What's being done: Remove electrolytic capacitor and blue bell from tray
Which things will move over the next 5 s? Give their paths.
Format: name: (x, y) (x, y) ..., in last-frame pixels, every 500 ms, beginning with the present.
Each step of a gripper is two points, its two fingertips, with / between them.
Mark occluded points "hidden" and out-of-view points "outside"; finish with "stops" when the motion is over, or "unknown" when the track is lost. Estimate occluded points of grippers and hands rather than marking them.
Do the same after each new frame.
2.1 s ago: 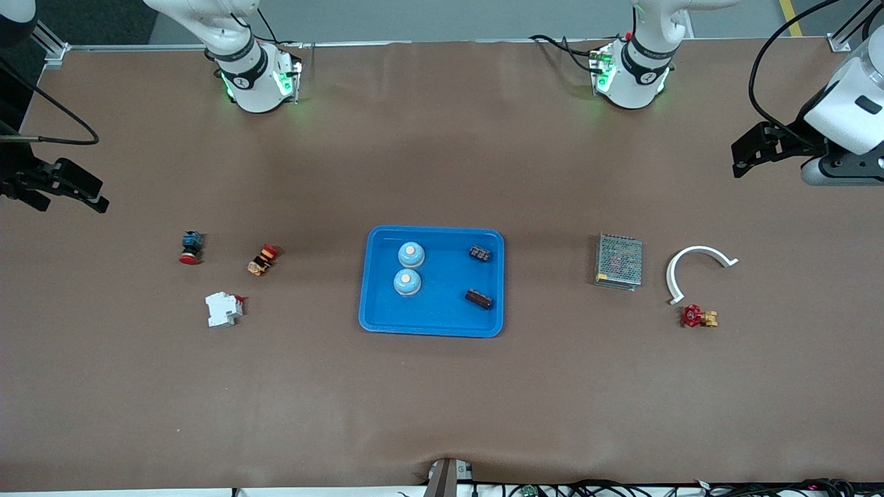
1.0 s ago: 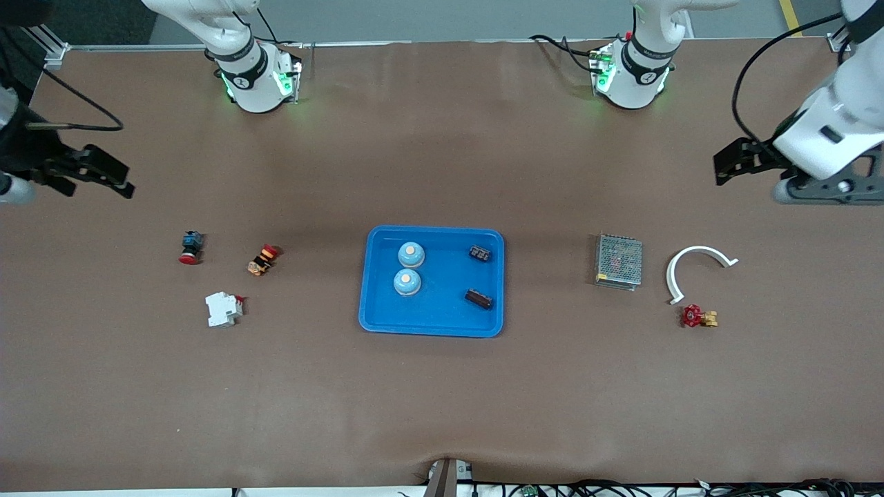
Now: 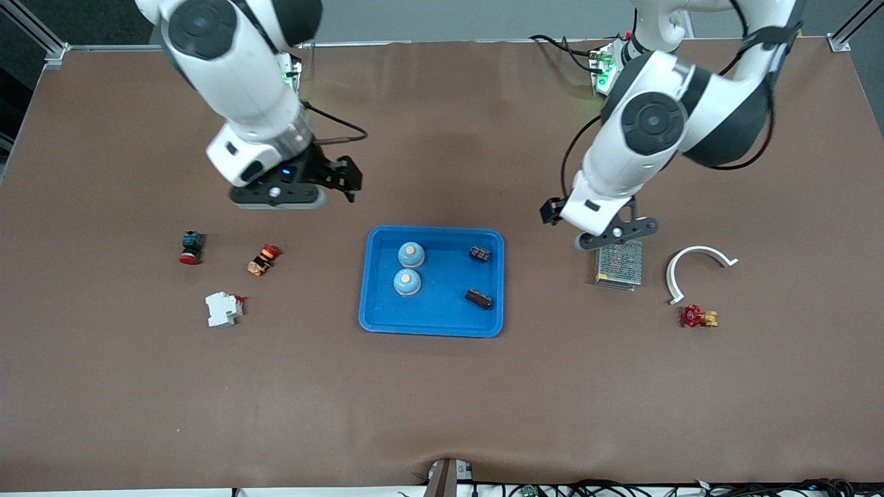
robot's left gripper: (554, 221)/(597, 210) (494, 241)/(530, 225) (472, 248)/(494, 230) (474, 254)/(488, 236) (468, 259)/(481, 241) (472, 260)/(484, 245) (473, 265)/(481, 254) (501, 271)/(510, 260) (589, 272)/(601, 262) (641, 263)/(654, 255) (665, 250)/(678, 243)
robot's right gripper: (300, 198)/(349, 197) (330, 215)/(377, 213) (332, 224)/(377, 223) (350, 234)/(394, 233) (373, 258)/(413, 262) (370, 285)/(407, 289) (379, 283)/(415, 286) (385, 282)/(420, 285) (389, 282)/(424, 284) (392, 283)/(420, 284) (396, 285)/(422, 287)

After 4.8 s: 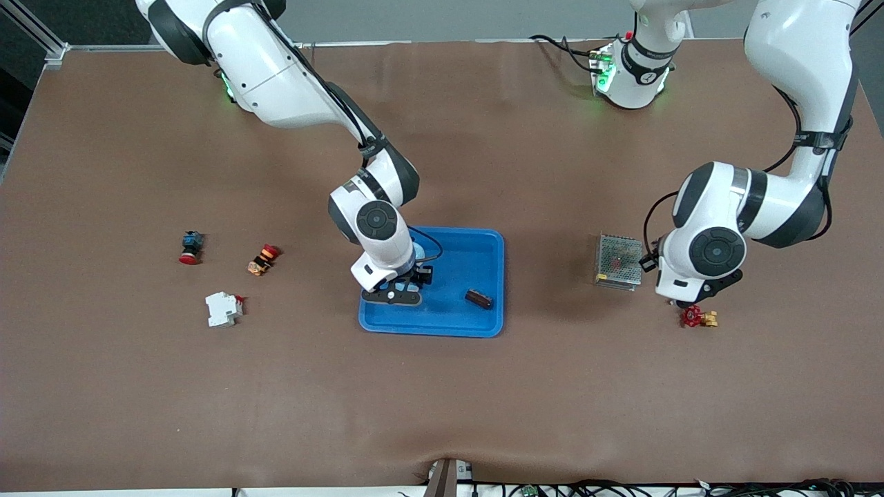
blue bell: (406, 282) (404, 279) (329, 280) (213, 288) (153, 307) (152, 320) (164, 324) (172, 324) stops
robot's left gripper: (657, 253)/(670, 245) (662, 246)/(674, 239) (664, 242)/(675, 235) (653, 252)/(681, 237) (634, 274)/(666, 254) (584, 297)/(613, 272) (521, 299)/(543, 269) (483, 293)/(499, 263) (473, 307)/(487, 280) (473, 309)/(483, 288) (476, 313)/(481, 303)
robot's right gripper: (394, 283)/(419, 285) (394, 282)/(421, 284) (323, 273)/(354, 268) (194, 296)/(223, 278) (134, 319)/(158, 294) (139, 335)/(156, 309) (154, 335)/(169, 310) (163, 336)/(178, 312) (167, 336)/(181, 312) stops

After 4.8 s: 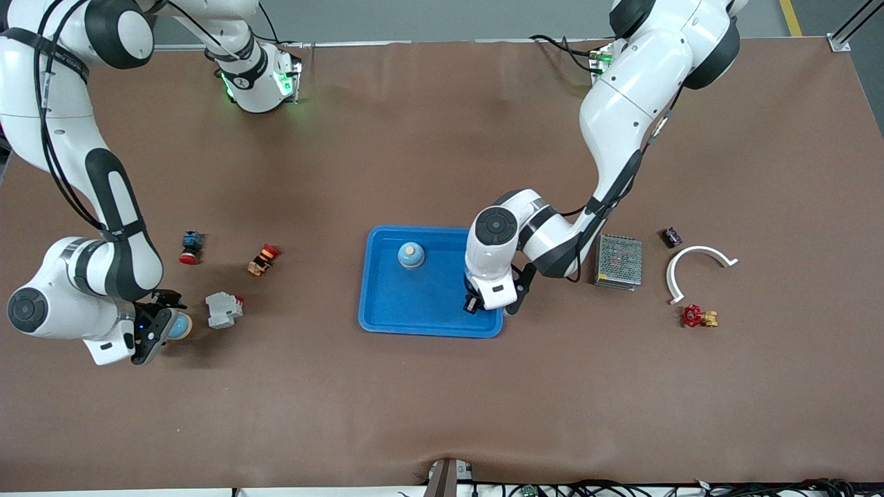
robot's left gripper: (474, 306)/(479, 296) (499, 322)/(505, 311) (578, 320)/(587, 310) (667, 316)/(678, 307) (704, 293)/(715, 285) (714, 279)/(724, 272) (710, 285)/(720, 279) (704, 292)/(725, 279) (707, 313)/(741, 294) (725, 321)/(769, 306) (742, 288)/(794, 275)
robot's right gripper: (161, 341)/(180, 308) (157, 330)/(182, 298) (191, 296)/(230, 274) (260, 269)/(302, 261) (340, 254)/(383, 254) (384, 250)/(423, 250) (387, 251)/(424, 252) (392, 255)/(428, 255) (392, 258)/(427, 258) stops

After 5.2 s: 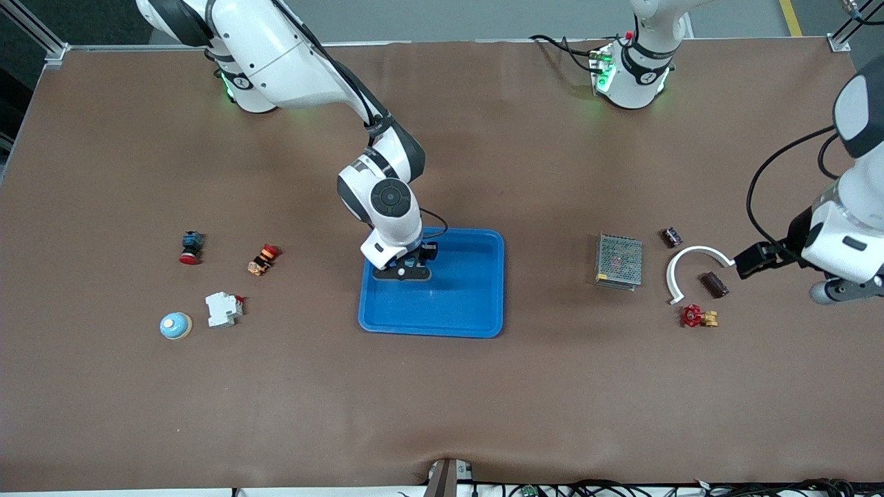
blue bell: (410, 254) hidden hidden hidden hidden (199, 248) (217, 254) (224, 257) stops
robot's left gripper: (743, 273)/(797, 263) (731, 218)/(787, 211) (725, 180)/(783, 177) (722, 172)/(781, 169) (721, 172)/(780, 169) (721, 172)/(779, 170) (720, 173)/(779, 170) (722, 173)/(781, 170) (725, 173)/(783, 170) (731, 174)/(792, 170) (724, 169)/(783, 166)
robot's right gripper: (398, 261)/(422, 261) (392, 256)/(417, 255) (307, 239)/(337, 231) (217, 240)/(246, 225) (187, 251)/(212, 234) (189, 258)/(212, 242) (206, 266)/(226, 250) (214, 267)/(234, 252) (217, 268)/(236, 252) (214, 271)/(239, 250) (206, 274)/(235, 251)

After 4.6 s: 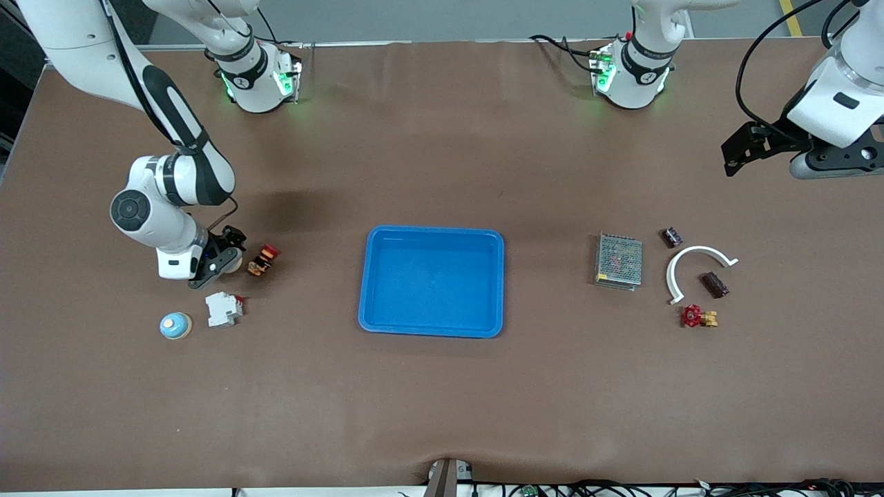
robot's left gripper: (729, 172)/(788, 168) (724, 169)/(783, 166) (723, 169)/(782, 165) (722, 167)/(781, 164) (722, 166)/(781, 163) (722, 166)/(782, 163) (719, 157)/(779, 155) (720, 153)/(780, 151) stops
robot's right gripper: (212, 272)/(240, 249) (197, 274)/(228, 252) (145, 267)/(190, 250) (66, 227)/(123, 213) (9, 216)/(75, 212) (9, 213)/(73, 210) (27, 191)/(88, 189) (23, 194)/(84, 192) (22, 201)/(83, 199) stops

